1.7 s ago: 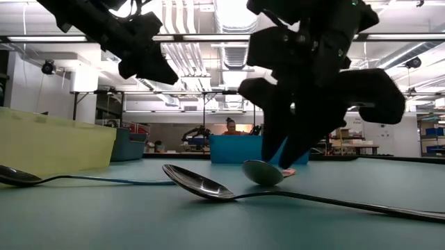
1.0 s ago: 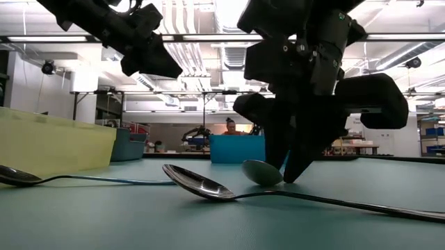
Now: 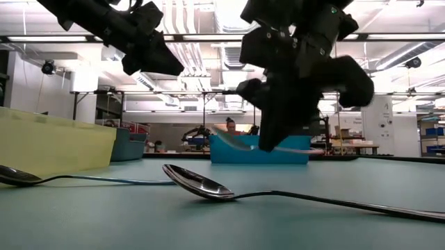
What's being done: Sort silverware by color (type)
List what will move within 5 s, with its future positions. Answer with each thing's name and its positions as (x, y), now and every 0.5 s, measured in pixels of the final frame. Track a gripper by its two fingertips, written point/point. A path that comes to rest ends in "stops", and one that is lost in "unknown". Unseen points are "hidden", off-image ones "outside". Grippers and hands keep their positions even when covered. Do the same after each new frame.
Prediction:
orange-handled spoon: (265, 145) (244, 70) (233, 36) (229, 31) (225, 32) (222, 33) (221, 33) (217, 32) (187, 38) (122, 50) hidden
robot's left gripper: (179, 73)/(182, 70) (185, 62)/(187, 59) (207, 51)/(209, 47) (225, 45)/(227, 40) (228, 47)/(230, 43) (228, 50)/(228, 50) (228, 48)/(228, 48) (224, 46)/(224, 46) (189, 54)/(189, 54) (117, 56)/(117, 56) (32, 72)/(32, 72)
robot's right gripper: (264, 148)/(264, 148) (234, 77)/(234, 77) (225, 18)/(225, 18) (228, 20)/(228, 20) (221, 21)/(221, 21) (223, 28)/(223, 28) (222, 31)/(223, 32) (224, 28)/(233, 32) (243, 37)/(250, 38) (266, 49)/(270, 48) (262, 48)/(265, 47)

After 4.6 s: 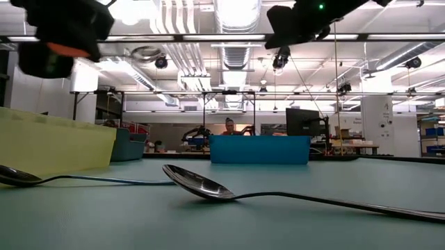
robot's left gripper: (100, 59)/(100, 59) (26, 73)/(26, 73) (8, 112)/(8, 112) (5, 140)/(5, 140) (3, 146)/(3, 146) outside/(1, 146) outside (77, 63)/(77, 62) (102, 53)/(102, 53) (117, 78)/(117, 78) (128, 93)/(127, 91)
robot's right gripper: (266, 48)/(270, 47) (262, 48)/(265, 47) (262, 48)/(265, 47) (262, 48)/(265, 48) (262, 48)/(265, 48) (262, 48)/(265, 48) (262, 48)/(265, 48) (247, 32)/(249, 34) (243, 22)/(244, 24) stops

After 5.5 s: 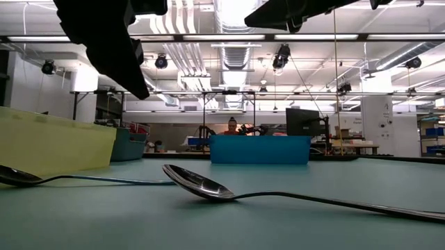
blue-handled spoon: (78, 178) (78, 178) (78, 178) (78, 178) (78, 178) (100, 149) (150, 83) (178, 35) (195, 28) (215, 37) (236, 45)
robot's left gripper: (144, 97)/(140, 87) (127, 113)/(122, 99) (104, 149)/(97, 145) (102, 182)/(96, 186) (102, 181)/(102, 181) (124, 156)/(124, 156) (166, 89)/(166, 89) (195, 26)/(195, 26) (184, 24)/(184, 24) (229, 50)/(229, 50) (240, 43)/(240, 43)
robot's right gripper: (245, 23)/(246, 24) (246, 24)/(247, 26) (246, 24)/(247, 26) (246, 25)/(247, 27) (246, 26)/(248, 28) (247, 27)/(248, 28) (260, 3)/(261, 6) (265, 2)/(265, 5) (265, 3)/(265, 6) (264, 20)/(265, 22) (264, 33)/(266, 36)

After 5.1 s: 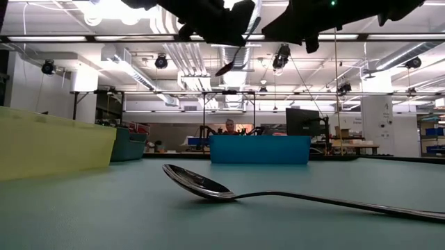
blue-handled spoon: (240, 47) (247, 51) (252, 54) (254, 56) (272, 73) (288, 87) (291, 91) (291, 91) (290, 90) (291, 91) (282, 95)
robot's left gripper: (242, 43)/(242, 43) (250, 43)/(250, 43) (256, 45)/(256, 45) (259, 44)/(259, 44) (257, 44)/(260, 43) (276, 36)/(281, 33) (277, 50)/(284, 47) (283, 53)/(288, 51) (284, 54)/(287, 53) (285, 53)/(285, 53) (278, 63)/(278, 63)
robot's right gripper: (262, 33)/(265, 37) (257, 31)/(262, 38) (254, 31)/(258, 36) (255, 32)/(255, 32) (258, 39)/(258, 39) (278, 77)/(278, 77) (277, 77)/(277, 77) stops

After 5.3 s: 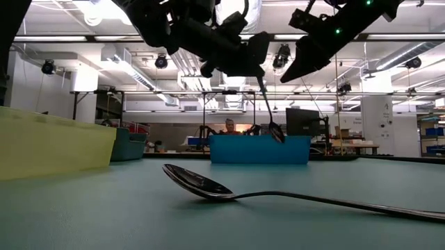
blue-handled spoon: (266, 101) (270, 85) (275, 78) (280, 72) (278, 71) (276, 70) (253, 90) (256, 125) hidden hidden hidden
robot's left gripper: (263, 73)/(263, 73) (258, 57)/(258, 57) (261, 45)/(261, 45) (262, 43)/(262, 43) (261, 43)/(266, 40) (234, 27)/(245, 22) (186, 12)/(195, 7) (167, 19)/(175, 15) stops
robot's right gripper: (281, 81)/(283, 80) (274, 74)/(275, 74) (274, 74)/(276, 74) (273, 72)/(274, 72) (276, 76)/(276, 76) (272, 70)/(272, 70) (247, 87)/(247, 87) (252, 123)/(252, 123) (249, 141)/(249, 141) stops

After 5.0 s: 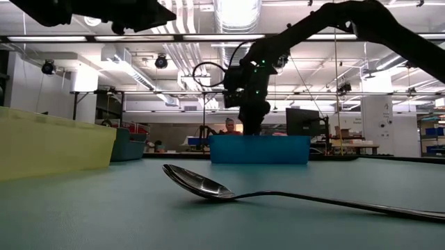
plain silver spoon: (300, 197) (300, 197) (300, 197) (300, 197) (300, 197) (300, 197) (300, 197) (300, 197) (306, 199) (181, 212) (143, 213)
robot's left gripper: (167, 20)/(175, 16) (169, 44)/(176, 40) (174, 42)/(179, 33) (186, 43)/(189, 30) (194, 47)/(193, 38) (181, 69)/(180, 68) (173, 106)/(173, 106) (174, 161)/(174, 161) (188, 173)/(188, 173) (216, 152)/(216, 152) (179, 121)/(179, 121)
robot's right gripper: (247, 140)/(246, 141) (246, 111)/(246, 112) (246, 83)/(246, 85) (265, 83)/(263, 85) (297, 88)/(292, 92) (329, 82)/(321, 86) (354, 123)/(339, 125) (361, 179)/(343, 175) (357, 175)/(339, 172) (346, 171)/(330, 168) (353, 170)/(339, 167)

